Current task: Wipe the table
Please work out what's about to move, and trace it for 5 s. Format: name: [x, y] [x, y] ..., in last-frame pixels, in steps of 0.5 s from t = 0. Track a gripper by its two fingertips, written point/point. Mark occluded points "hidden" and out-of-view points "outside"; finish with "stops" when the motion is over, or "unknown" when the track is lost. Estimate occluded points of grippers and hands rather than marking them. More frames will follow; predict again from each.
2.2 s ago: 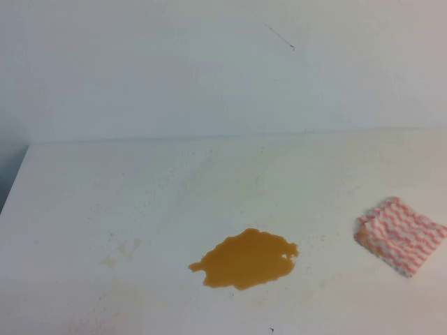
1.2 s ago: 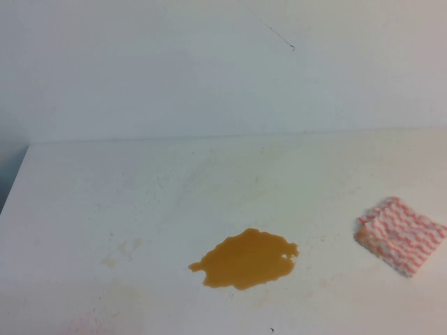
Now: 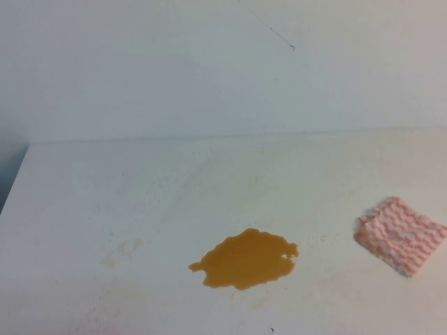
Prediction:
pink and white striped cloth: [400, 236] [400, 236] [400, 236] [400, 236] [400, 236] [400, 236] [401, 237] [403, 239] [390, 238] [340, 244] [284, 263]
black robot gripper: outside outside outside outside outside [391, 232]/[391, 211] [388, 237]/[382, 216] [384, 242]/[371, 222] [369, 239]/[354, 218] [320, 242]/[311, 218] [262, 261]/[257, 236]

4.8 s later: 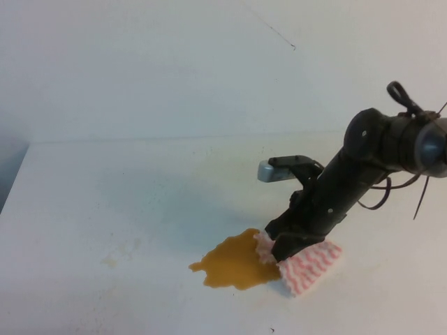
pink and white striped cloth: [298, 260] [263, 266] [235, 275] [218, 270] [214, 257] [166, 283] [176, 267] [237, 246] [304, 244] [370, 243] [397, 242]
black robot gripper: [277, 259]/[269, 235] [241, 265]/[238, 238] [212, 275]/[211, 248] [196, 267]/[191, 245] [192, 253]/[187, 237] [154, 288]/[149, 272] [170, 273]/[165, 254] [234, 241]/[229, 221] [302, 224]/[299, 208] [370, 207]/[368, 194] [417, 186]/[413, 173]

